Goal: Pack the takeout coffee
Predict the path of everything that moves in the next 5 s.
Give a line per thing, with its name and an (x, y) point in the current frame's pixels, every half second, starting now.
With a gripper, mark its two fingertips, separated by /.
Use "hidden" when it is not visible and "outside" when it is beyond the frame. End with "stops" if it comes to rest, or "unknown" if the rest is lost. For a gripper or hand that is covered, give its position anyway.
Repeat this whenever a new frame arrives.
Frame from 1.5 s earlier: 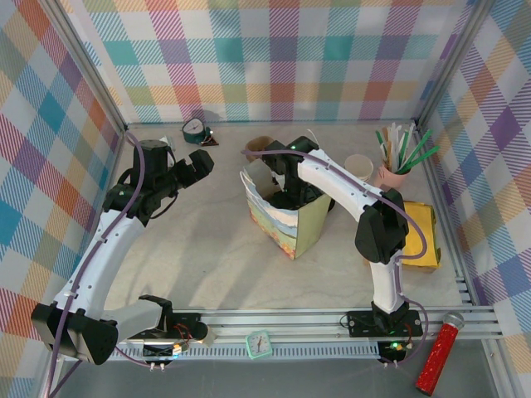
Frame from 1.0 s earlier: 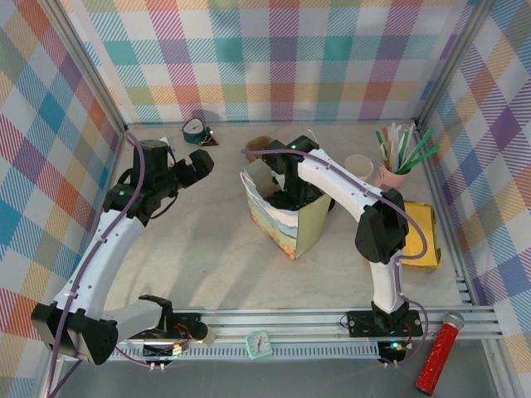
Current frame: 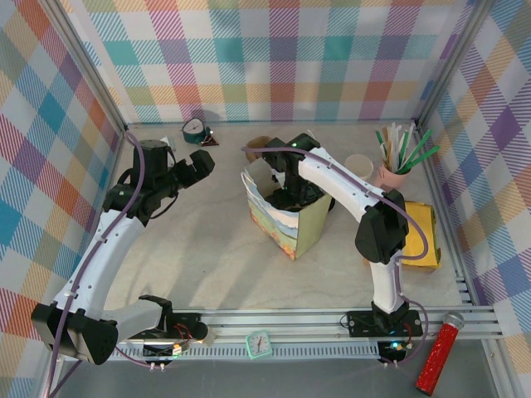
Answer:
robot's left gripper: (182, 176)/(207, 161) (182, 176)/(207, 161) (182, 176)/(207, 161) (182, 176)/(207, 161) (182, 176)/(207, 161) (182, 176)/(207, 161) (182, 176)/(207, 160) (181, 176)/(207, 160) (179, 171)/(204, 156) (183, 166)/(211, 152) (205, 161)/(235, 153)
robot's right gripper: (282, 219)/(310, 207) (280, 216)/(309, 205) (280, 216)/(309, 205) (282, 213)/(305, 205) (284, 213)/(304, 205) (285, 211)/(301, 205) (283, 203)/(300, 197) (283, 185)/(301, 179) (312, 172)/(339, 165) (338, 170)/(372, 172) (376, 169)/(397, 181)

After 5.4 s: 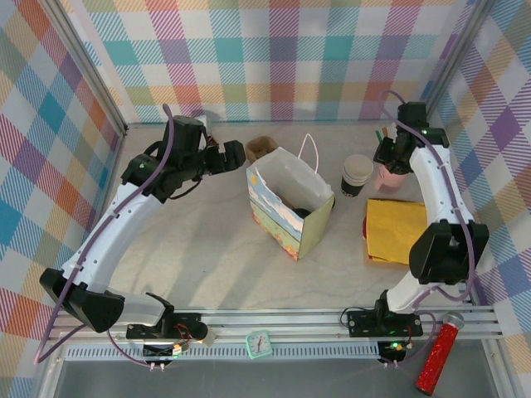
robot's right gripper: (382, 158)/(396, 163) (378, 155)/(392, 157) (383, 143)/(395, 145) (385, 145)/(395, 147) (383, 144)/(395, 146) (372, 151)/(383, 152) (377, 150)/(387, 150) (384, 150)/(391, 150) (385, 149)/(385, 149) (396, 141)/(396, 141) (405, 131)/(406, 131)

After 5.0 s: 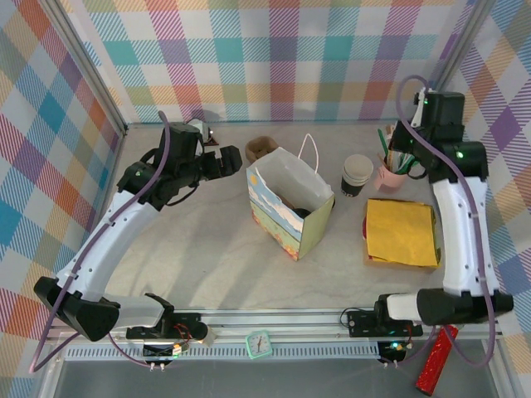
white wrapped straw: (392, 139) (365, 130) (322, 165) (297, 185) (290, 194) hidden hidden hidden hidden hidden hidden
robot's left gripper: (205, 165)/(236, 158) (204, 160)/(235, 153) (201, 160)/(233, 152) (200, 162)/(232, 155) (200, 164)/(232, 157) (201, 165)/(232, 158) (213, 157)/(244, 152) (234, 151)/(263, 149) (234, 154)/(263, 154) (227, 160)/(256, 160) (223, 162)/(253, 162)
robot's right gripper: (405, 131)/(406, 131) (391, 138)/(392, 138) (347, 165)/(348, 165) (315, 179)/(316, 179) (291, 188)/(294, 187) (286, 179)/(305, 173) (330, 162)/(365, 163) (361, 216)/(386, 223) (363, 239)/(381, 244) (361, 247)/(375, 249) (364, 248)/(370, 249)

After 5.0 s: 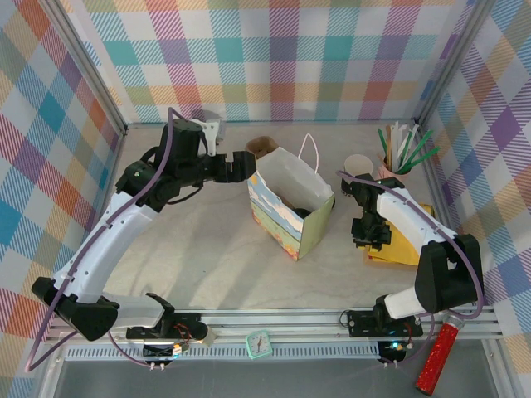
yellow napkin: (401, 233) (399, 234) (399, 233) (399, 234) (399, 234) (399, 234) (400, 231) (392, 206) (364, 162) (337, 139) (321, 146)
robot's left gripper: (223, 162)/(253, 162) (223, 163)/(252, 164) (223, 163)/(252, 164) (223, 164)/(252, 164) (222, 165)/(251, 165) (220, 165)/(249, 165) (220, 165)/(249, 165) (218, 163)/(248, 163) (216, 157)/(247, 153) (211, 156)/(242, 151) (205, 159)/(237, 153)
robot's right gripper: (364, 248)/(370, 249) (369, 250)/(369, 251) (370, 236)/(371, 236) (364, 237)/(365, 238) (359, 243)/(374, 244) (366, 247)/(370, 248) (373, 237)/(373, 237) (388, 192)/(389, 192) (381, 144)/(382, 144) (347, 114)/(347, 114) (316, 95)/(317, 95)

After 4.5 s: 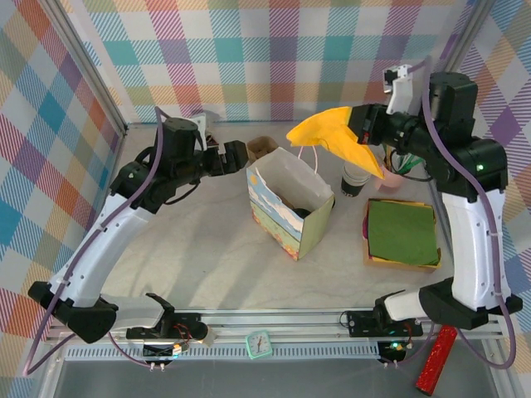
yellow napkin: (337, 139) (321, 146) (305, 153) (289, 159) (285, 177) (294, 199) (295, 205) stops
robot's left gripper: (212, 156)/(243, 151) (205, 159)/(237, 153) (204, 159)/(236, 153) (204, 159)/(236, 153) (204, 161)/(235, 154) (204, 161)/(235, 154) (202, 160)/(234, 153) (191, 162)/(223, 153) (148, 193)/(180, 181) (142, 206)/(170, 195) (164, 202)/(192, 198)
robot's right gripper: (347, 114)/(348, 114) (316, 95)/(317, 95) (310, 103)/(310, 103) (298, 135)/(299, 135) (295, 161)/(295, 161) (294, 192)/(295, 192) (280, 183)/(304, 180) (320, 164)/(355, 162) (383, 190)/(415, 200) (363, 194)/(392, 199) (354, 194)/(381, 196)

